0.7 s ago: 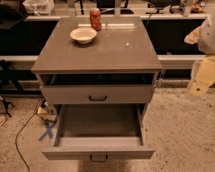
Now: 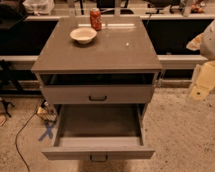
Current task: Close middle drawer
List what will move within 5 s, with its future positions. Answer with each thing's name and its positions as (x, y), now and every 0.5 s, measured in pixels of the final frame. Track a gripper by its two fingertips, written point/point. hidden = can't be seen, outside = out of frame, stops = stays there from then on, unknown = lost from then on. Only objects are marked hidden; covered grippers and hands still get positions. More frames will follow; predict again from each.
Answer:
grey drawer with black handle: (99, 130) (99, 130) (99, 130) (99, 130) (99, 130) (99, 130) (99, 130) (100, 125) (100, 123) (100, 121) (100, 116)
robot gripper: (192, 103)/(187, 94) (177, 127)/(174, 119) (153, 148)/(149, 141) (133, 161)/(130, 155) (134, 164)/(131, 159) (136, 170)/(133, 164) (138, 170)/(135, 165) (135, 163)/(133, 158) (134, 159)/(132, 154) (132, 155)/(130, 150) (129, 149)/(127, 145)

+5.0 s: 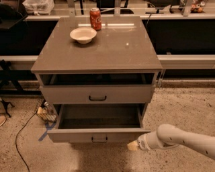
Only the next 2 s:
grey drawer with black handle: (100, 116) (100, 110) (100, 104) (100, 102) (100, 101)
robot gripper: (129, 149)/(127, 145) (124, 138)/(123, 134) (120, 127)/(119, 124) (119, 123)/(118, 119) (124, 125)/(123, 121)

